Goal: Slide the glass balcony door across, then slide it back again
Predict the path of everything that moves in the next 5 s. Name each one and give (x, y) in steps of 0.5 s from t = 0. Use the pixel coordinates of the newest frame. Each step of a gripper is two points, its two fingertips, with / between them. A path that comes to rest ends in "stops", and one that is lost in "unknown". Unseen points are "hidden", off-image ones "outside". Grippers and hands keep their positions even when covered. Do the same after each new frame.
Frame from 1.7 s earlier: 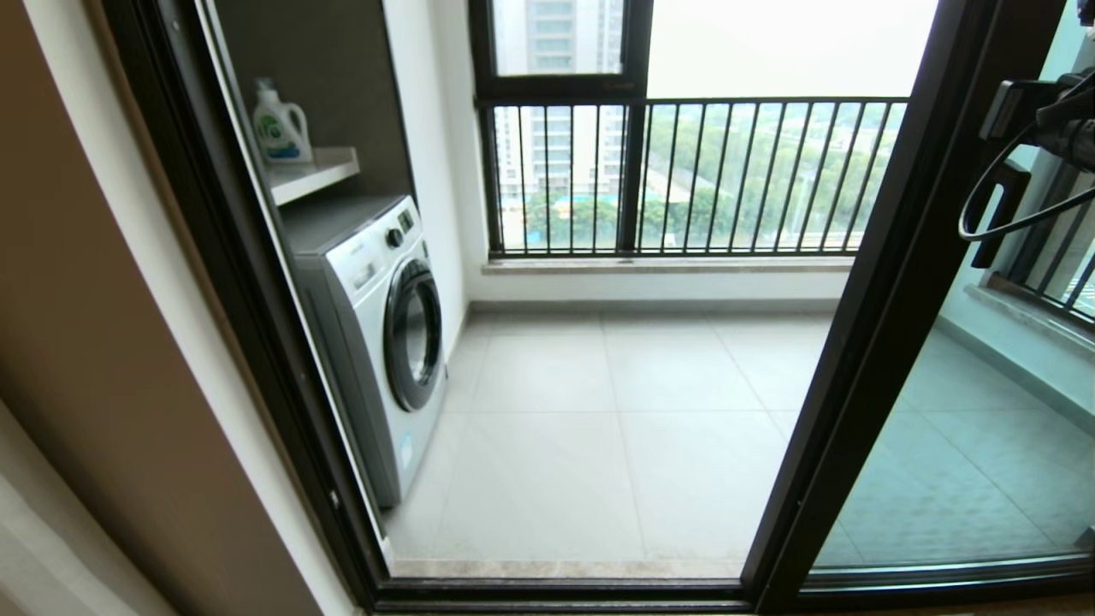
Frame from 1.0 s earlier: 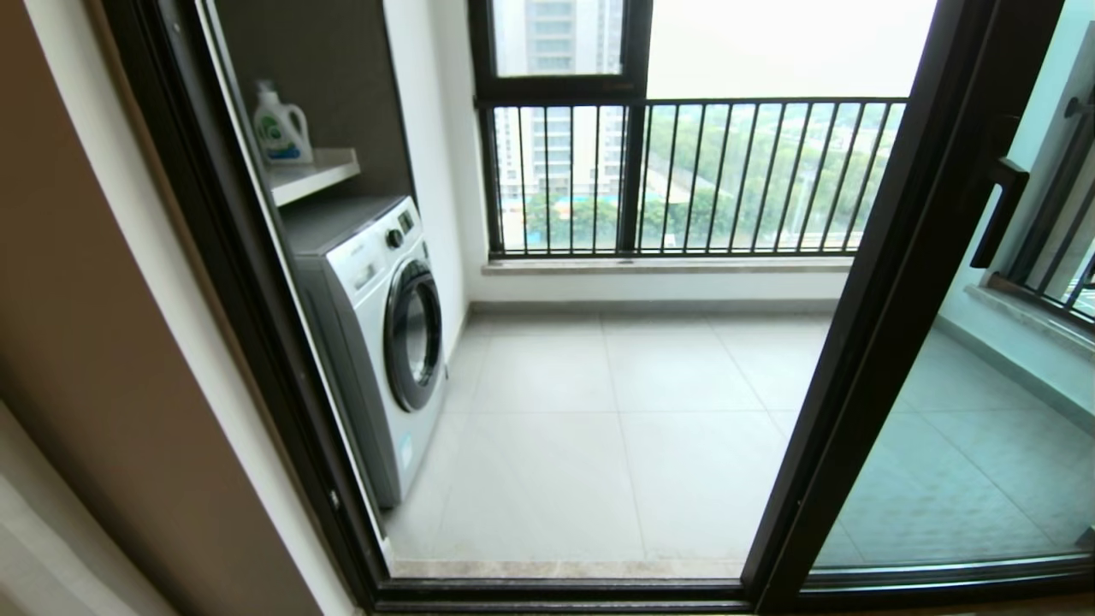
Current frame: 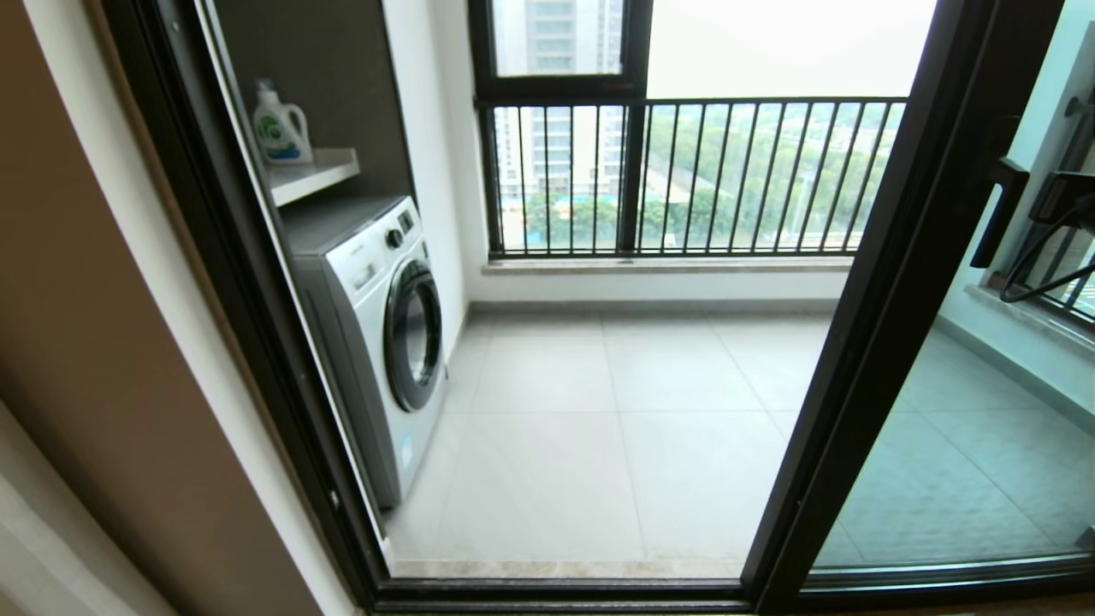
right gripper: (1049, 195)/(1057, 190) (1020, 192)/(1029, 187) (1013, 190)/(1021, 185) (1007, 190)/(1016, 185) (1001, 190)/(1009, 185) (988, 190)/(997, 185) (966, 182)/(975, 177) (1009, 165)/(1017, 160) (1046, 175)/(1055, 169) (1037, 204)/(1046, 199) (996, 210)/(1004, 205)

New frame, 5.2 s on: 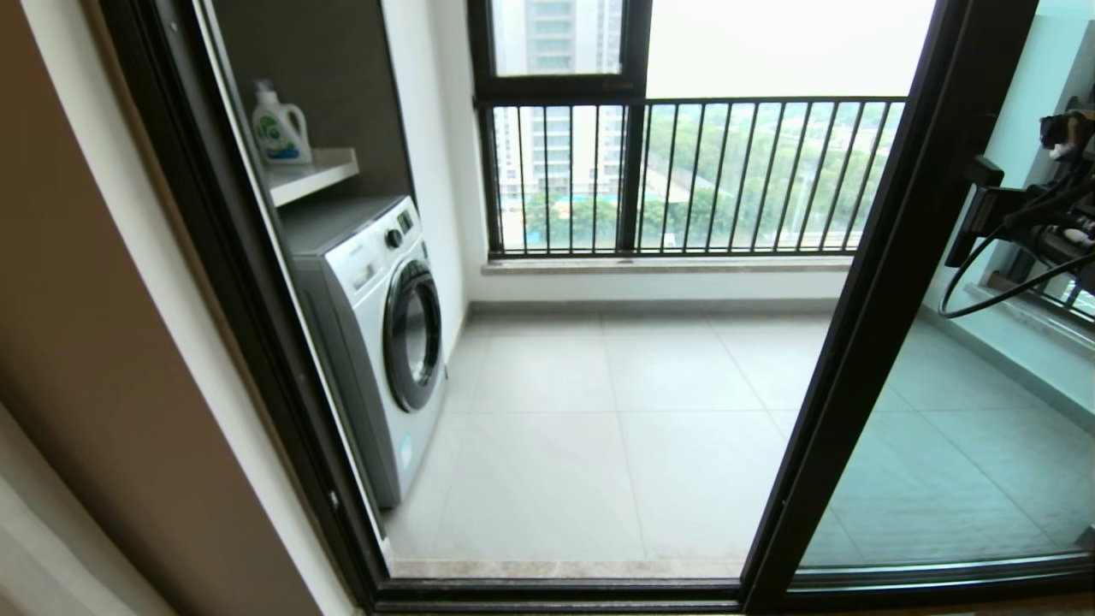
black-framed sliding glass door: (977, 339) (975, 339) (969, 337) (958, 333) (942, 329) (926, 323) (909, 317) (891, 309) (872, 303) (855, 299) (840, 296)
right gripper: (980, 209)/(989, 204) (976, 206)/(984, 200) (963, 203)/(972, 198) (936, 200)/(945, 195) (891, 200)/(899, 194) (841, 201)/(849, 196) (791, 202)/(800, 197) (741, 206)/(749, 201) (694, 210)/(703, 205) (648, 221)/(656, 216) (664, 231)/(674, 226)

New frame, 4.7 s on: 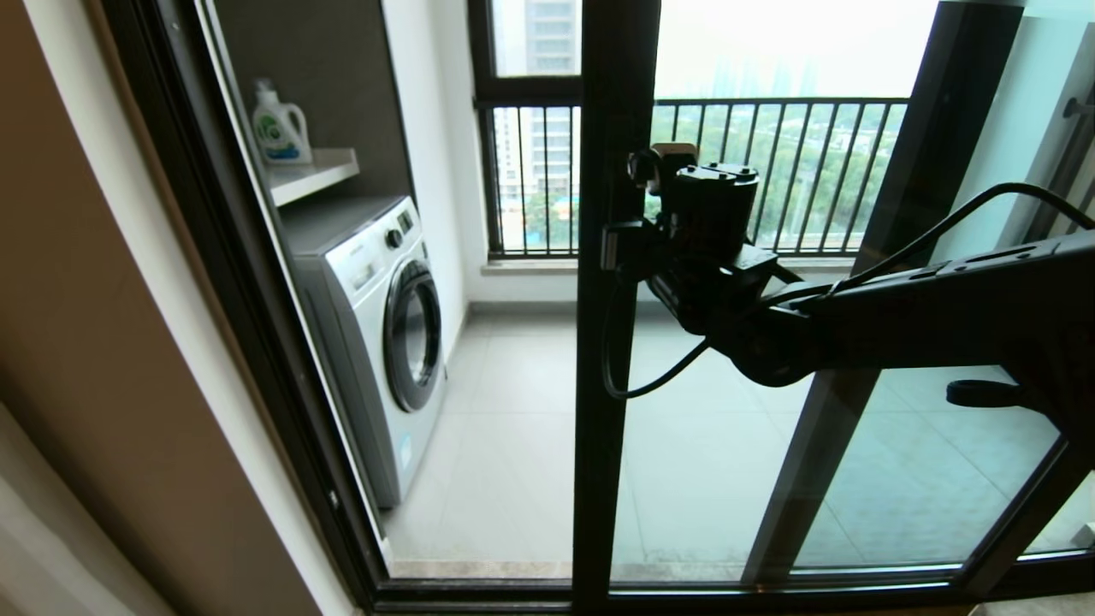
left gripper: outside outside outside outside outside outside outside outside (355, 160)/(363, 168) (528, 155)/(540, 160) (583, 180)/(593, 183)
right gripper: (624, 231)/(633, 226) (699, 231)/(709, 226) outside outside outside outside outside outside outside outside outside

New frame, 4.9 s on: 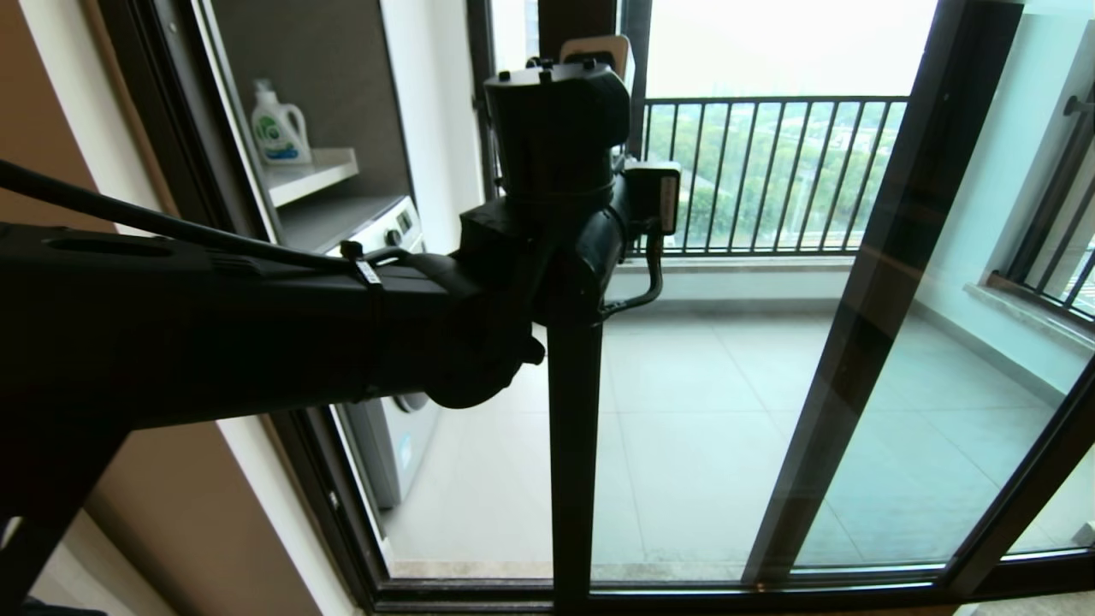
black-framed sliding glass door: (828, 294) (828, 294) (828, 294) (822, 294) (810, 292) (791, 289) (772, 287) (749, 285) (722, 282) (702, 280) (682, 278)
left gripper: (583, 176)/(594, 180) (582, 190)/(592, 193) (579, 202)/(590, 206) (572, 204)/(582, 207) (555, 204)/(565, 208) (519, 209)/(530, 212) (484, 205)/(494, 208) (445, 201)/(455, 204) (405, 203)/(415, 207) (375, 205)/(385, 209) (343, 203)/(353, 206)

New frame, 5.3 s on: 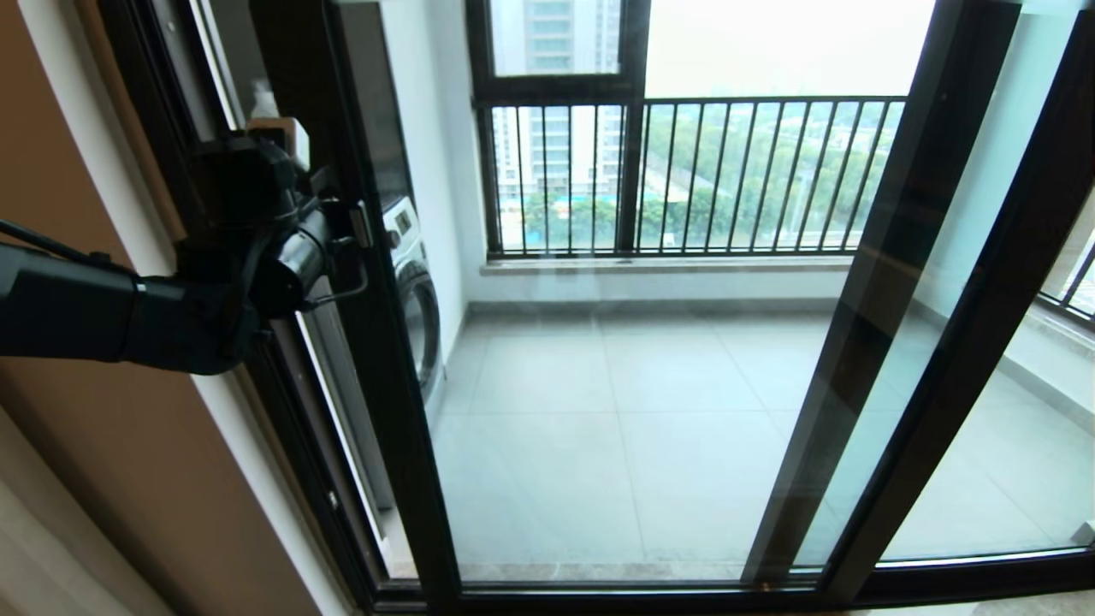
black-framed sliding glass door: (669, 277) (646, 277) (623, 276) (599, 275) (585, 275) stops
left gripper: (322, 200)/(332, 204) (292, 201)/(301, 205) (261, 201)/(270, 206) (233, 202)/(242, 207) (215, 204)/(224, 209) (207, 205)/(216, 211) (157, 206)/(165, 213) (107, 207)/(114, 215) (68, 210)/(75, 220) (103, 229)/(109, 240) (137, 249)/(143, 259)

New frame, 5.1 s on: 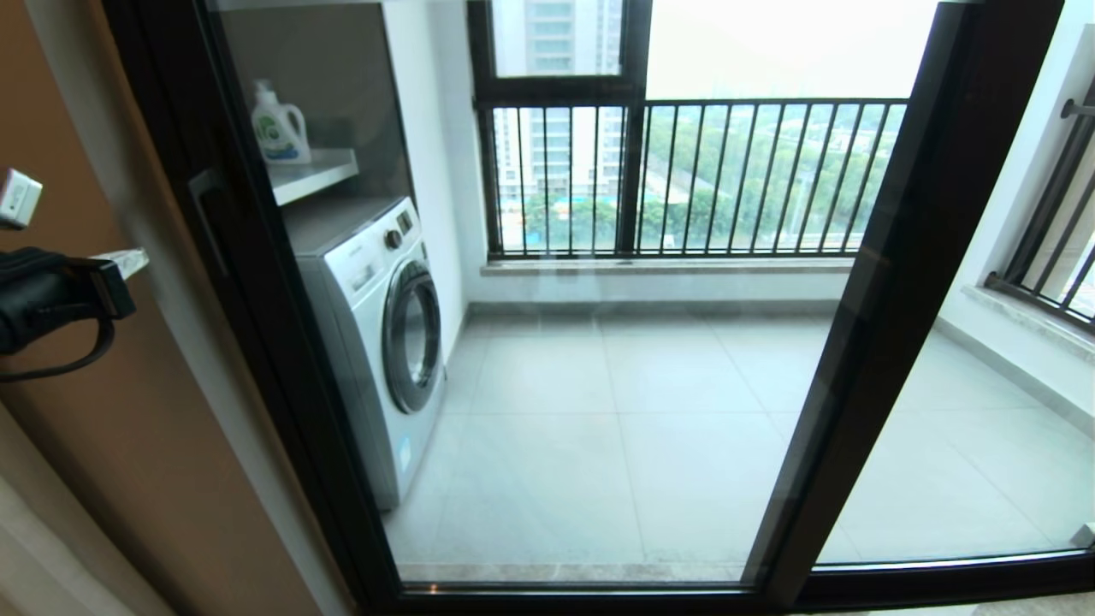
left gripper: (142, 252)/(147, 262) (192, 243)/(197, 253) (190, 240)/(197, 250) (200, 239)/(207, 249) (209, 238)/(216, 247) (225, 235)/(232, 244) (258, 217)/(267, 226) (266, 183)/(274, 193) (237, 167)/(244, 178) (171, 194)/(179, 209) (154, 113)/(162, 128)

